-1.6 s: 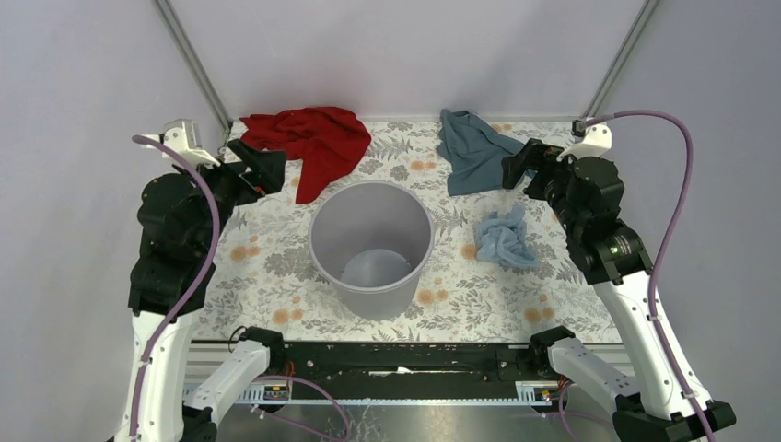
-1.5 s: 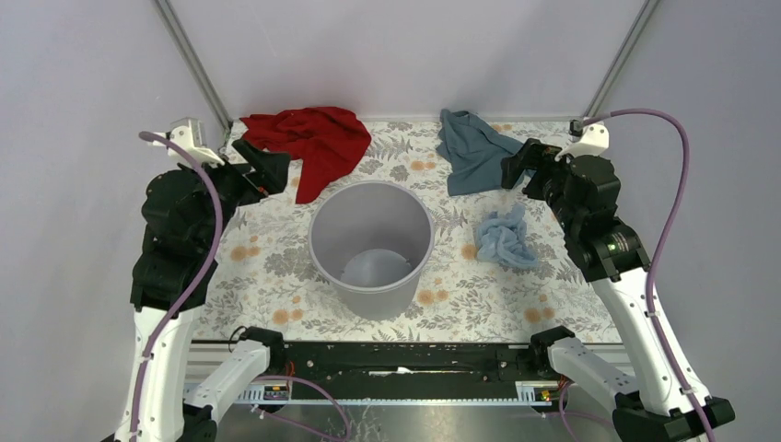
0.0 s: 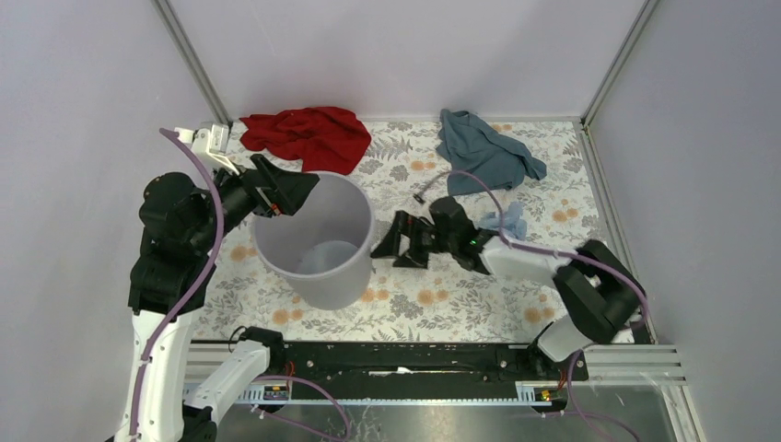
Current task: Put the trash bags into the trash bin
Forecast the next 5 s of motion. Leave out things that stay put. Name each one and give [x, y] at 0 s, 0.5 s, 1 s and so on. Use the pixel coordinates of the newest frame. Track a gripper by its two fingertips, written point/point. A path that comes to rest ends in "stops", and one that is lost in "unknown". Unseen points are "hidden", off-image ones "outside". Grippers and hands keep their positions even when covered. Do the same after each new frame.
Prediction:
light blue plastic trash bag: [505, 239] [500, 240] [494, 241] [462, 242] [437, 242] [435, 237] [437, 234] [433, 231] stops
grey trash bin: [314, 239] [303, 236] [293, 233] stops
robot's left gripper: [287, 172]/[317, 173] [281, 169]/[312, 174] [330, 173]/[350, 179] [430, 219]/[455, 238] [443, 259]/[474, 275] [432, 273]/[468, 276] [434, 268]/[440, 268] [404, 276]/[415, 279] [401, 271]/[428, 277] [387, 254]/[422, 257] [396, 240]/[405, 240]
robot's right gripper: [371, 254]/[391, 263] [396, 230]/[428, 225] [494, 230]/[528, 238] [445, 242]/[452, 246] [447, 220]/[472, 226] [477, 231]/[508, 239] [468, 245]/[497, 250] [448, 259]/[473, 261] [404, 273]/[413, 276] [445, 228]/[469, 234] [454, 227]/[478, 237]

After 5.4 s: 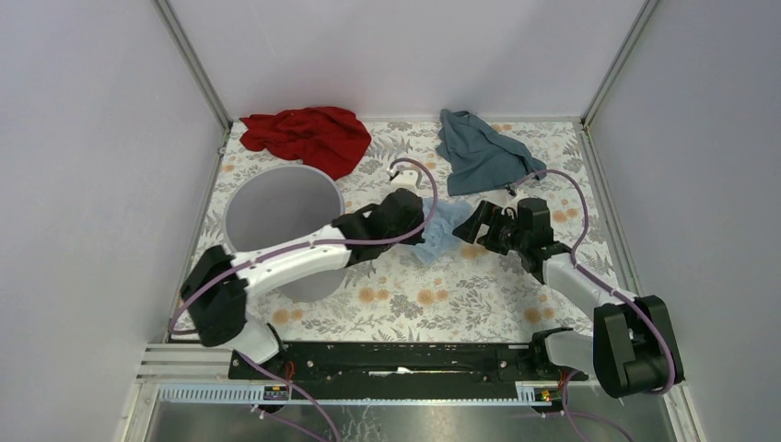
light blue plastic trash bag: [438, 230] [422, 233] [426, 249] [431, 252] [437, 255] [447, 253] [439, 249] [430, 270] [433, 271] [434, 270] [454, 247]
robot's left gripper: [422, 227]/[422, 227] [418, 212]/[418, 212] [431, 222]/[431, 222] [446, 219]/[446, 219] [441, 221]/[441, 221] [444, 219]/[444, 219] [399, 237]/[399, 237] [403, 247]/[403, 247] [410, 252]/[410, 252] [462, 231]/[462, 231] [410, 211]/[410, 211]
robot's right gripper: [454, 231]/[477, 239] [456, 246]/[477, 252] [447, 252]/[460, 259] [443, 243]/[449, 250] [466, 218]/[468, 218] [477, 244]/[478, 244] [493, 236]/[496, 236] [469, 244]/[503, 241] [416, 269]/[426, 268] [409, 263]/[421, 266] [440, 237]/[471, 236]

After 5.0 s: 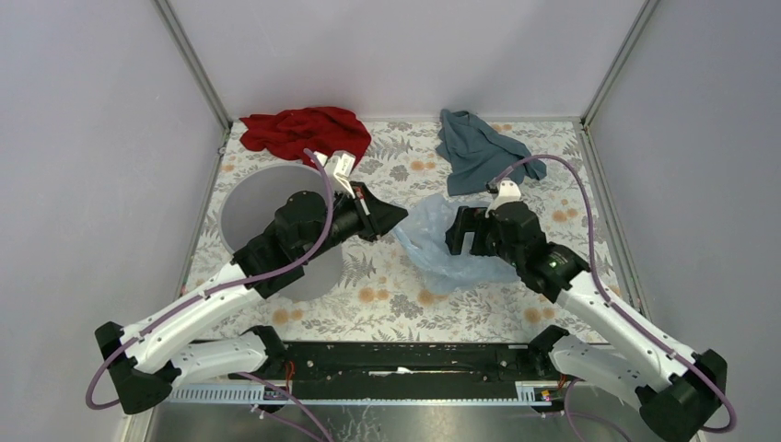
light blue plastic trash bag: [455, 245] [447, 272] [439, 276] [439, 276] [439, 276] [455, 228] [452, 103] [440, 134] [435, 151] [431, 184] [440, 236]
robot's left gripper: [407, 211]/[407, 211] [419, 232]/[419, 232] [403, 243]/[403, 243] [402, 248]/[402, 248] [405, 251]/[405, 251] [431, 176]/[431, 176] [387, 149]/[387, 149] [371, 129]/[371, 129] [368, 165]/[368, 165] [368, 158]/[368, 158] [346, 167]/[381, 171]
robot's right gripper: [445, 235]/[477, 233] [434, 258]/[463, 254] [491, 250]/[518, 263] [479, 257]/[497, 267] [483, 260]/[483, 260] [496, 187]/[496, 187] [513, 156]/[513, 156] [525, 132]/[525, 132] [506, 191]/[506, 191] [505, 199]/[505, 199] [509, 209]/[509, 209]

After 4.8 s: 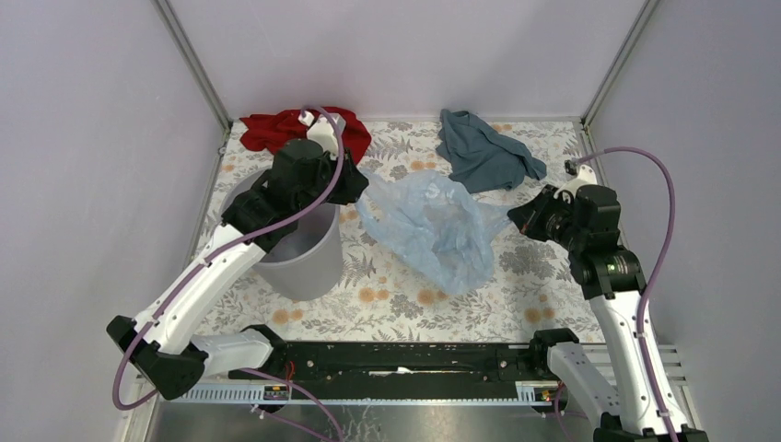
light blue plastic trash bag: [433, 228] [453, 251] [460, 255] [471, 248] [489, 239] [488, 240] [484, 245] [467, 248] [463, 254] [462, 238] [460, 217]
robot's left gripper: [361, 180]/[367, 181] [420, 184]/[440, 193] [463, 255]/[490, 257] [476, 232]/[477, 231] [448, 239]/[464, 237] [423, 229]/[451, 230] [435, 220]/[445, 220] [420, 225]/[420, 225] [416, 231]/[416, 231] [415, 229]/[415, 229] [387, 192]/[387, 192]
robot's right gripper: [510, 212]/[510, 212] [505, 206]/[505, 206] [505, 206]/[505, 206] [488, 215]/[488, 215] [489, 218]/[489, 218] [511, 225]/[511, 225] [510, 230]/[510, 230] [480, 250]/[493, 254] [466, 249]/[489, 251] [474, 254]/[474, 254] [524, 210]/[524, 210]

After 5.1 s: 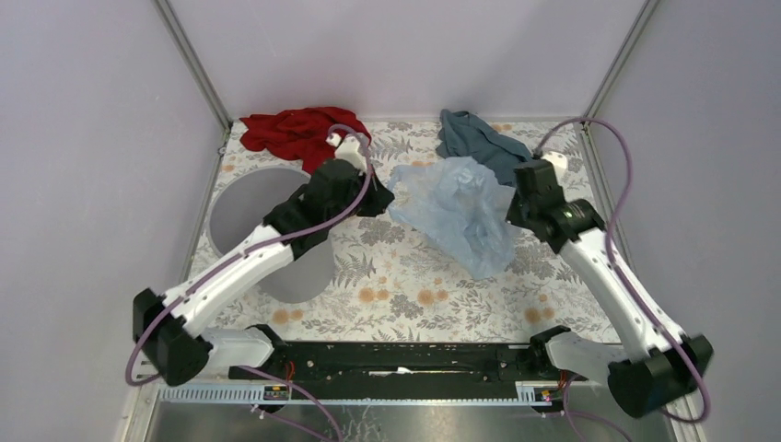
light blue plastic trash bag: [459, 211] [420, 54] [439, 177] [451, 119] [437, 161] [455, 69] [453, 104] [453, 157] [460, 186] [437, 208] [419, 215]
robot's left gripper: [392, 194]/[392, 194] [347, 70]/[347, 70] [391, 166]/[391, 166] [349, 112]/[349, 112] [378, 161]/[378, 161] [353, 41]/[353, 41] [378, 186]/[378, 186] [359, 139]/[359, 139] [335, 145]/[335, 145] [383, 161]/[383, 161] [403, 152]/[403, 152]
robot's right gripper: [517, 212]/[517, 212] [496, 73]/[496, 73] [475, 178]/[475, 178] [496, 135]/[496, 135] [487, 182]/[487, 182] [537, 54]/[537, 54] [480, 198]/[480, 198] [525, 176]/[525, 176] [538, 190]/[538, 190] [504, 200]/[525, 199] [427, 220]/[454, 201]

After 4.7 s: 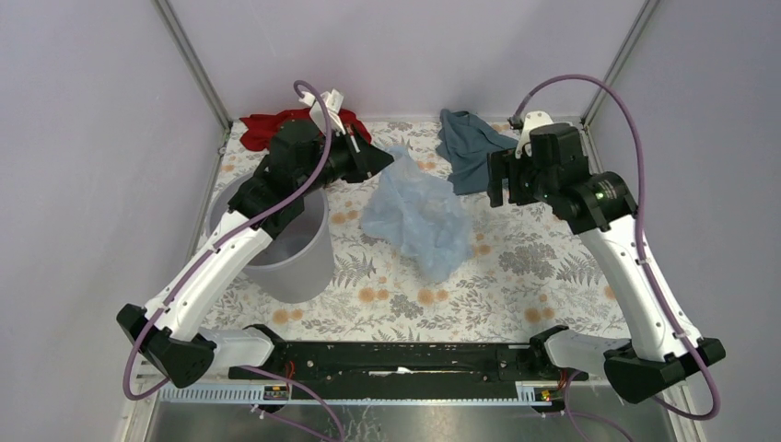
light blue plastic trash bag: [417, 215] [421, 216] [424, 217] [434, 222] [450, 231] [446, 231] [442, 213] [436, 213] [426, 186] [417, 151] [413, 149]
robot's left gripper: [392, 157]/[392, 157] [411, 156]/[411, 156] [413, 160]/[413, 160] [381, 175]/[410, 176] [402, 236]/[433, 244] [397, 234]/[407, 236] [377, 198]/[377, 198] [377, 199]/[377, 199] [379, 161]/[379, 161] [356, 143]/[356, 143] [357, 141]/[357, 141]
robot's right gripper: [489, 191]/[524, 183] [390, 227]/[414, 206] [405, 195]/[405, 195] [445, 200]/[445, 200] [448, 208]/[448, 208] [451, 211]/[451, 211] [493, 212]/[493, 212] [468, 235]/[494, 229] [473, 242]/[502, 236] [428, 257]/[451, 242] [368, 243]/[394, 231]

